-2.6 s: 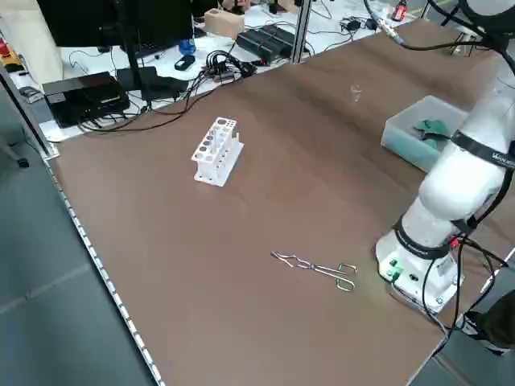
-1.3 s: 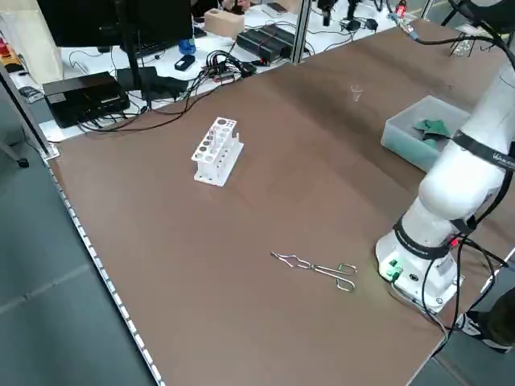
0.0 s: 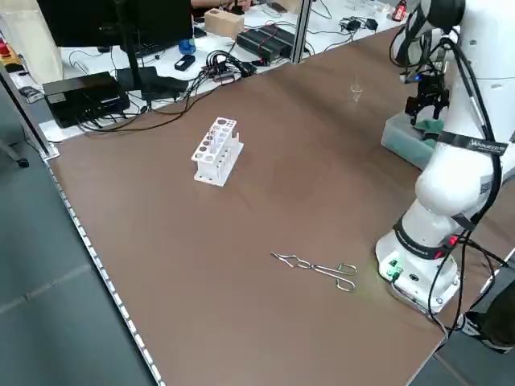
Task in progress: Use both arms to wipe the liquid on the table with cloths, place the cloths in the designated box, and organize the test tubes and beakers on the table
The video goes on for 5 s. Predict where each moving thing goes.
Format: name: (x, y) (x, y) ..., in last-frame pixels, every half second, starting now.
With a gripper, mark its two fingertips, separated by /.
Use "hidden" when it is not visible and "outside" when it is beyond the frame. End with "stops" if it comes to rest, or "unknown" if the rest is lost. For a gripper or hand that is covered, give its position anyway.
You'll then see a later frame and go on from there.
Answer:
green cloth: (410, 144) (410, 144) (410, 144) (412, 140) (413, 135) (398, 100) (375, 104) (350, 120) (330, 136) (329, 147) (319, 166)
robot's left gripper: (435, 118)/(414, 124) (437, 133)/(417, 137) (425, 140)/(408, 143) (420, 144)/(417, 145) (415, 126)/(415, 126) (403, 78)/(402, 78) (362, 65)/(361, 65) (340, 97)/(339, 97) (324, 132)/(324, 132) (322, 157)/(322, 157) (318, 179)/(318, 179)
robot's right gripper: outside (433, 16)/(423, 20) (431, 23)/(421, 27) (431, 22)/(421, 26) (431, 22)/(420, 26) (432, 25)/(421, 29) (442, 48)/(427, 54) (461, 99)/(442, 109) (447, 129)/(428, 138) (441, 131)/(431, 137) (440, 127)/(437, 129)

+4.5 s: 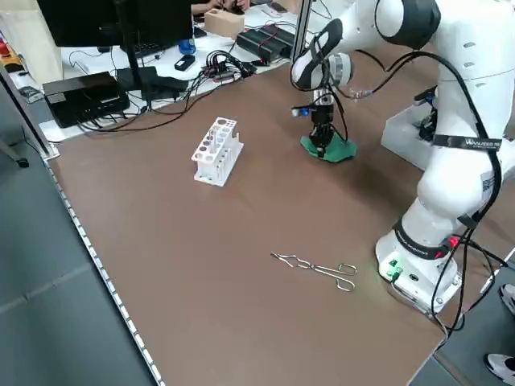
green cloth: (329, 147) (319, 166) (308, 184) (300, 196) (299, 179) (301, 156) (297, 155) (290, 169) (283, 183) (305, 152) (327, 121)
robot's left gripper: (322, 157)/(322, 157) (318, 179)/(318, 179) (299, 203)/(298, 203) (282, 199)/(282, 199) (294, 163)/(294, 163) (311, 132)/(310, 132) (288, 149)/(288, 149) (276, 171)/(276, 171) (286, 189)/(286, 189) (307, 160)/(307, 160) (315, 114)/(315, 114)
robot's right gripper: (441, 131)/(431, 137) (440, 127)/(437, 129) (443, 74)/(440, 75) (443, 43)/(441, 44) (453, 62)/(452, 63) (462, 80)/(461, 81) (463, 86)/(462, 87) (447, 92)/(446, 93) (448, 85)/(448, 86) (451, 77)/(450, 78) (446, 87)/(446, 88)

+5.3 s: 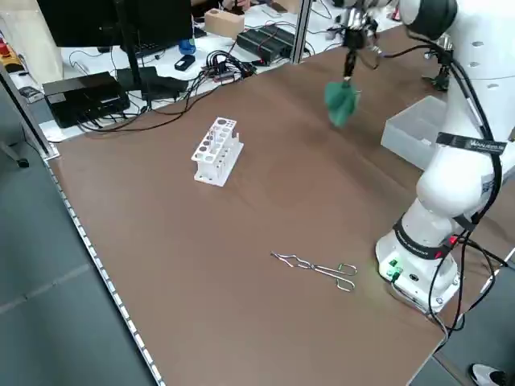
green cloth: (340, 102) (375, 110) (409, 117) (418, 136) (415, 146) stops
robot's left gripper: (346, 86)/(346, 87) (408, 64)/(408, 64) (429, 83)/(429, 83) (435, 104)/(434, 105) (416, 82)/(414, 84) (378, 64)/(369, 67) (361, 59)/(351, 70) (354, 55)/(347, 69) (353, 67)/(348, 77) (357, 70)/(354, 78) (358, 69)/(355, 77)
robot's right gripper: (443, 90)/(443, 90) (458, 81)/(458, 81) (460, 83)/(460, 83) (452, 93)/(452, 93) (460, 87)/(460, 87) (464, 73)/(464, 73) (453, 53)/(453, 53) (442, 83)/(441, 83) (452, 108)/(450, 109) (450, 103)/(443, 105) (430, 68)/(421, 68)

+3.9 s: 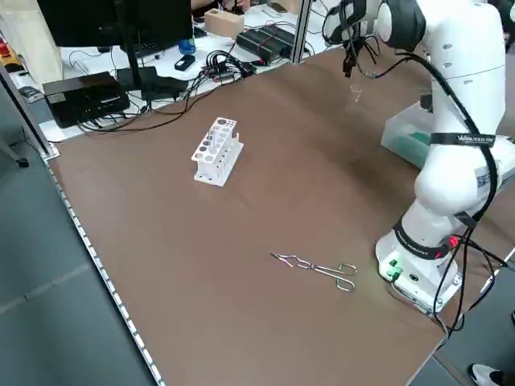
clear glass test tube: (356, 85) (356, 85) (356, 85) (356, 85) (355, 86) (355, 84) (356, 81) (355, 66) (328, 68) (285, 82) (250, 97)
robot's left gripper: (353, 63)/(348, 75) (356, 70)/(352, 78) (358, 69)/(355, 77) (357, 68)/(355, 75) (357, 71)/(354, 77) (356, 71)/(354, 74) (357, 61)/(355, 65) (365, 41)/(363, 45) (334, 44)/(333, 47) (286, 53)/(285, 56) (244, 71)/(244, 74)
robot's right gripper: (450, 106)/(449, 106) (452, 107)/(446, 108) (435, 75)/(425, 75) (418, 45)/(416, 45) (403, 41)/(410, 39) (391, 49)/(405, 47) (382, 58)/(398, 61) (371, 82)/(388, 87) (358, 87)/(374, 95) (354, 88)/(370, 97) (351, 92)/(366, 102)

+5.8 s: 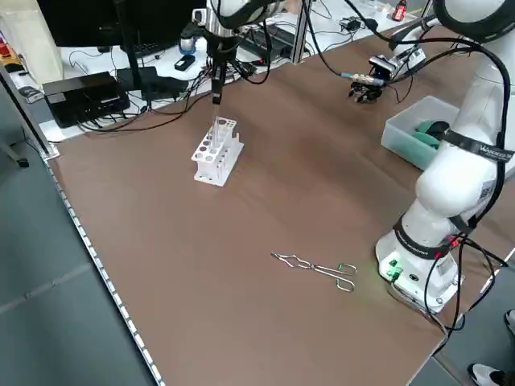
clear glass test tube: (215, 124) (215, 127) (215, 130) (214, 136) (214, 141) stops
small clear beaker: (355, 96) (358, 82) (361, 68) (383, 52) (405, 36) (418, 27) hidden hidden hidden hidden hidden
robot's left gripper: (218, 98)/(217, 101) (217, 102)/(217, 105) (218, 104)/(217, 107) (218, 104)/(217, 110) (219, 99)/(217, 110) (238, 62)/(228, 75) (281, 29)/(265, 41) (309, 12)/(289, 23) (302, 5)/(280, 14) (301, 10)/(279, 18) (301, 10)/(279, 18)
robot's right gripper: (352, 94)/(360, 99) (351, 85)/(358, 91) (360, 64)/(366, 69) (381, 45)/(388, 49) (402, 34)/(410, 37) (431, 18)/(440, 19) (463, 11)/(471, 13) (476, 14)/(484, 16) (473, 20)/(481, 23) (480, 21)/(487, 24) (477, 22)/(483, 26)

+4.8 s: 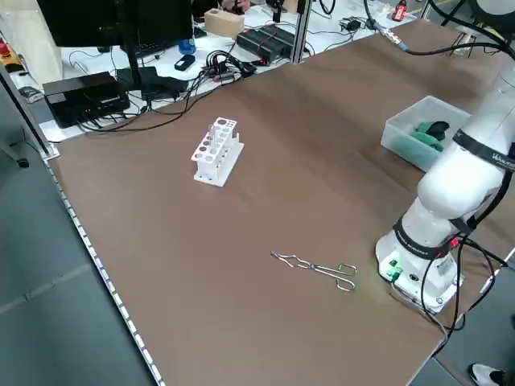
robot's right gripper: (478, 22)/(485, 25) (474, 24)/(480, 27) (473, 23)/(479, 27) (472, 21)/(481, 27) (483, 19)/(494, 26) (490, 7)/(501, 14) outside outside outside outside outside

